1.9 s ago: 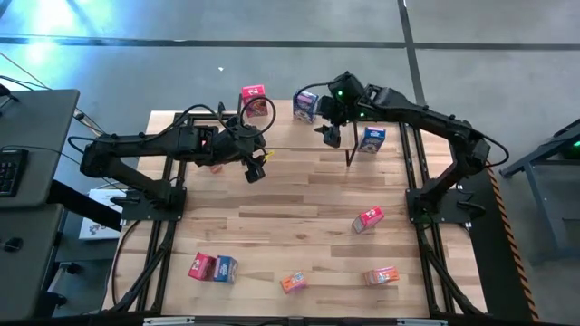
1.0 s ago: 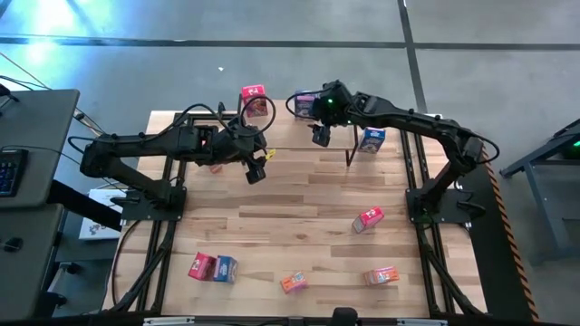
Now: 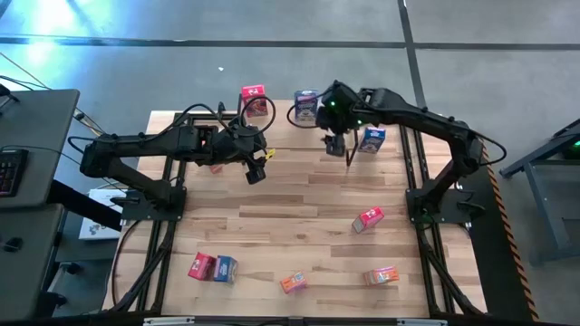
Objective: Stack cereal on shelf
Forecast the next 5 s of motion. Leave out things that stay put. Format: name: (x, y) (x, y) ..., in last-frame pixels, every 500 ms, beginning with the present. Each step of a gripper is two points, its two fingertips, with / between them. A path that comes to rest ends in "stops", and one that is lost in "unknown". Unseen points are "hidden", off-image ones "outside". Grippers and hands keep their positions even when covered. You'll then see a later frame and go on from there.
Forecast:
robot's right gripper: (322, 141)/(324, 125) (343, 176)/(343, 159) (366, 205)/(365, 187) (380, 235)/(380, 216) (386, 264)/(386, 245) (389, 284)/(387, 264) (386, 287)/(385, 268) (382, 271)/(379, 252) (379, 251)/(378, 231) (384, 230)/(385, 209) (397, 228)/(389, 205)

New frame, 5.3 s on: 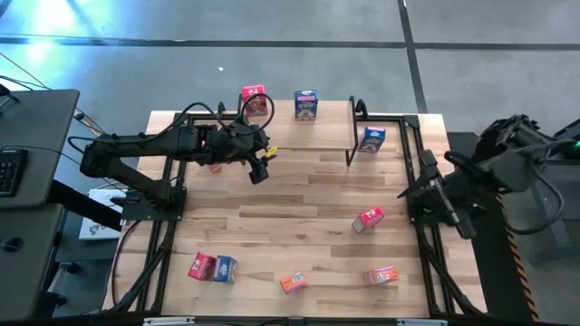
orange cereal box: (382, 276) (382, 276) (382, 276) (382, 276) (382, 276) (382, 276) (383, 276) (385, 276) (382, 274) (375, 270) (366, 260)
robot's right gripper: (411, 223)/(399, 199) (397, 228)/(389, 206) (388, 244)/(383, 226) (382, 264)/(378, 246) (385, 278)/(382, 260) (387, 284)/(384, 266) (388, 284)/(386, 266) (388, 282)/(387, 268) (381, 279)/(380, 267) (377, 276)/(376, 265) (364, 267)/(363, 256)

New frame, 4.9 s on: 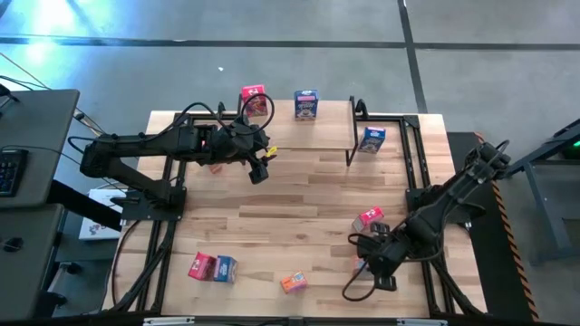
orange cereal box: (369, 266) (355, 233) (334, 171) (337, 146) (339, 122) (341, 107) stops
robot's right gripper: (367, 270)/(367, 259) (354, 234)/(353, 223) (343, 177)/(342, 166) (348, 131)/(349, 121) (347, 111)/(349, 101) (343, 114)/(344, 105) (345, 114)/(345, 104) (344, 114)/(345, 101) (344, 112)/(346, 97) (348, 107)/(350, 91) (348, 111)/(352, 96)

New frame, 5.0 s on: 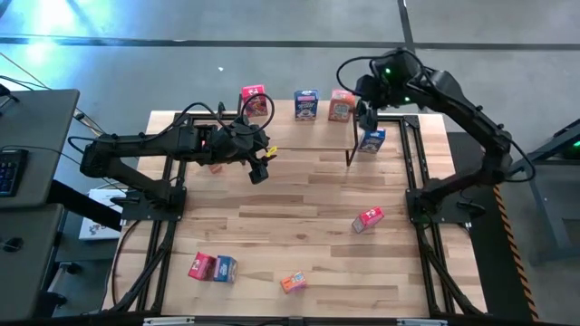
robot's left gripper: (270, 139)/(275, 155) (269, 139)/(275, 155) (270, 139)/(275, 155) (263, 142)/(269, 158) (252, 143)/(258, 158) (234, 141)/(242, 156) stops
robot's right gripper: (348, 111)/(352, 96) (350, 148)/(352, 132) (349, 167)/(354, 153) (326, 160)/(333, 146) (308, 150)/(318, 138) (306, 133)/(319, 124) (312, 121)/(321, 116) (316, 112)/(320, 110) (318, 108)/(320, 107) stops

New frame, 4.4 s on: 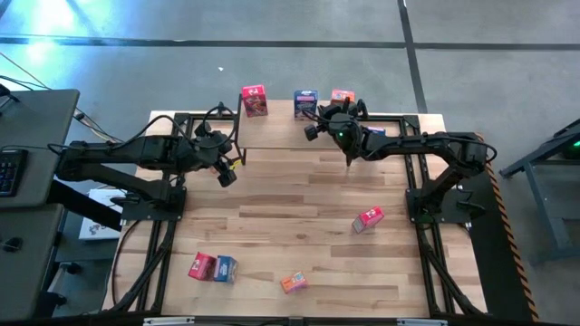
robot's right gripper: (318, 107)/(319, 106) (317, 107)/(318, 106) (313, 103)/(315, 102) (312, 101)/(313, 100) (316, 99)/(317, 99) (316, 110)/(317, 109) (307, 138)/(313, 128) (305, 194)/(305, 174) (314, 236)/(308, 215) (306, 264)/(298, 243) (302, 274)/(295, 254)

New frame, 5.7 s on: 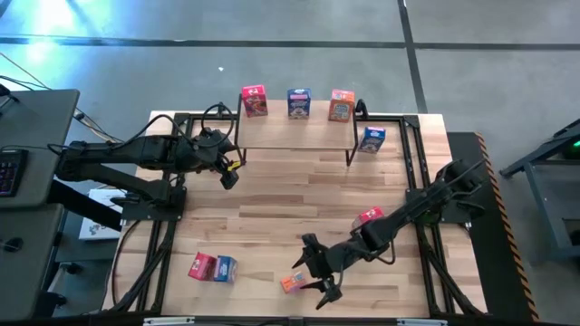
orange cereal box: (294, 283) (294, 283) (294, 283) (294, 283) (294, 283) (293, 283) (293, 273) (298, 238) (309, 187) (325, 146) (337, 129)
robot's right gripper: (300, 288)/(293, 269) (301, 288)/(294, 270) (303, 288)/(297, 270) (302, 289)/(296, 271) (301, 287)/(297, 274) (302, 287)/(298, 276) (299, 279)/(296, 268) (303, 242)/(301, 231) (317, 190)/(317, 178) (333, 148)/(335, 137) (345, 131)/(347, 121)

